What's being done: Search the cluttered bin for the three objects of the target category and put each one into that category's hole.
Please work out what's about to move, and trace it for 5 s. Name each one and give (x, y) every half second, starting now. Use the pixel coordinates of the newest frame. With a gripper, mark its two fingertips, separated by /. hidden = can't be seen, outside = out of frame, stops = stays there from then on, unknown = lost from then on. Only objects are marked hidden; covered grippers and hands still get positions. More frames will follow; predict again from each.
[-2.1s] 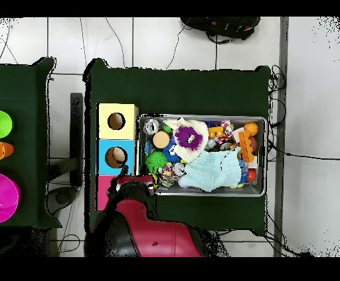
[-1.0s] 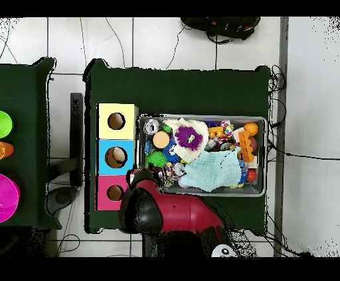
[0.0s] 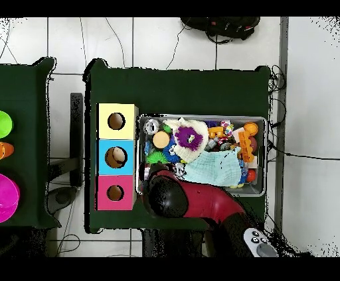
gripper: (150, 162)/(162, 161) (152, 161)/(163, 160) (154, 150)/(166, 149) (167, 138)/(180, 137) (174, 131)/(187, 131) (181, 131)/(194, 131) (182, 131)/(194, 131) (186, 131)/(198, 131) (189, 131)/(201, 131) (185, 131)/(197, 131) (173, 132)/(184, 131)

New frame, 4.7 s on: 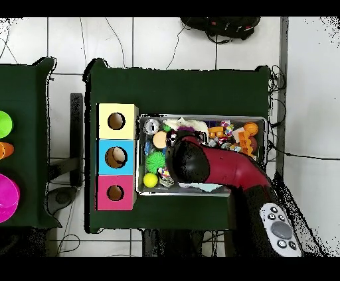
gripper: (182, 130)/(194, 130) (170, 132)/(182, 131) (164, 127)/(176, 126) (166, 126)/(178, 124) (165, 131)/(176, 129) (159, 146)/(170, 144) (155, 158)/(166, 155) (154, 163)/(165, 160) (145, 163)/(155, 160) (141, 158)/(152, 156) (144, 160)/(155, 158)

